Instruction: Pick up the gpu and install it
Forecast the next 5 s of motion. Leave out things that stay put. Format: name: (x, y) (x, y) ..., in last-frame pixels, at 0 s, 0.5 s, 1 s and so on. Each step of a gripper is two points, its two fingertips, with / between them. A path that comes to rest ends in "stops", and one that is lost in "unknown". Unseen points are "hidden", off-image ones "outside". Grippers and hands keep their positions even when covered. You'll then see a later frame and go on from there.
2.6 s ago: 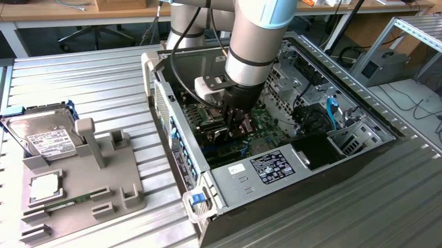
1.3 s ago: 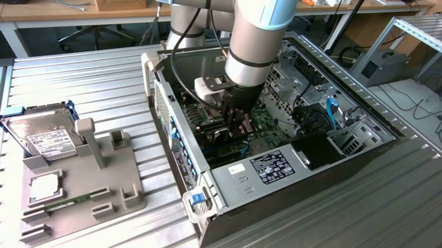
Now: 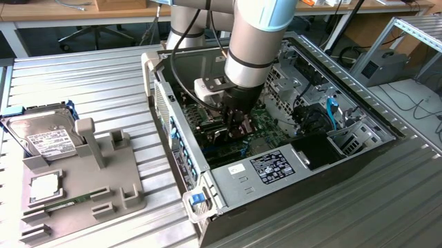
black robot gripper: (227, 139)/(226, 136) (227, 137)/(225, 132) (228, 134)/(225, 129) (228, 132)/(224, 125) (228, 129)/(223, 121) (228, 125)/(223, 116) (229, 121)/(223, 111) (229, 116)/(224, 106) (229, 115)/(224, 105) (229, 114)/(224, 106) (227, 112)/(225, 108)

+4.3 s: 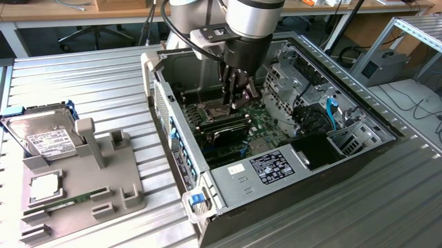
black robot gripper: (229, 115)/(224, 105) (228, 113)/(225, 108) (226, 112)/(225, 109) (226, 113)/(225, 110) (226, 113)/(224, 111) (225, 114)/(224, 111) (224, 117)/(223, 114) (224, 120)/(222, 117) (223, 123)/(221, 121) (222, 125)/(221, 122) (219, 125)/(218, 122)

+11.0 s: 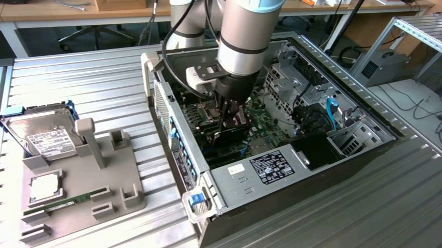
black robot gripper: (221, 132)/(220, 129) (221, 132)/(220, 129) (221, 132)/(220, 129) (221, 132)/(220, 129) (221, 132)/(220, 129) (222, 128)/(220, 125) (223, 123)/(221, 120) (224, 119)/(223, 117) (226, 118)/(225, 115) (228, 116)/(227, 113) (231, 114)/(229, 111)

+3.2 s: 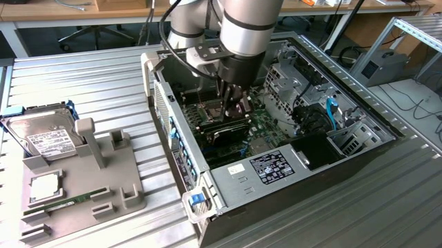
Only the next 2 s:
black robot gripper: (223, 121)/(222, 118) (225, 119)/(224, 116) (227, 117)/(226, 114) (229, 115)/(228, 112) (231, 113)/(230, 110)

